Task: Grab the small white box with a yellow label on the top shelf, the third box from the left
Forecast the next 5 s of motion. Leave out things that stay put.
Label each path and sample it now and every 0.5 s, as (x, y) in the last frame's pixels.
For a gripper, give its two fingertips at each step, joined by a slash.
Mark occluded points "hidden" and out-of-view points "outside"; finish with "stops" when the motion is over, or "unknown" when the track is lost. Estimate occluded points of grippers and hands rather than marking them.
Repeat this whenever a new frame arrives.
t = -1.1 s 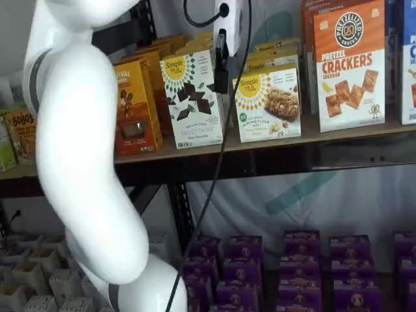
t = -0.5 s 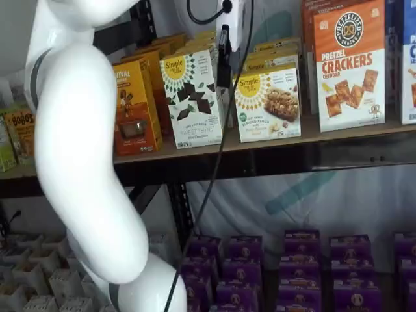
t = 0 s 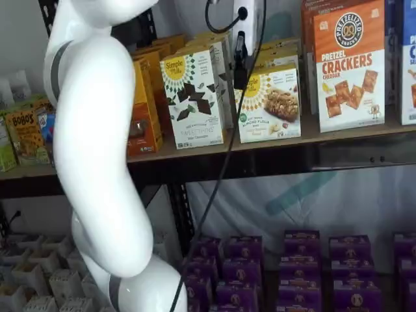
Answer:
white and yellow almond flour bars box: (267, 104) (267, 104) (267, 104) (267, 104) (267, 104) (267, 104) (267, 105) (266, 105) (264, 105) (252, 108) (239, 117)
gripper: (239, 86)/(246, 67) (249, 93)/(255, 78) (252, 99)/(257, 85) (251, 101)/(256, 88) (250, 99)/(254, 88) (251, 96)/(254, 87) (251, 94)/(254, 87) (251, 94)/(253, 87) (250, 93)/(252, 88) (238, 95)/(241, 90) (223, 102)/(227, 97)

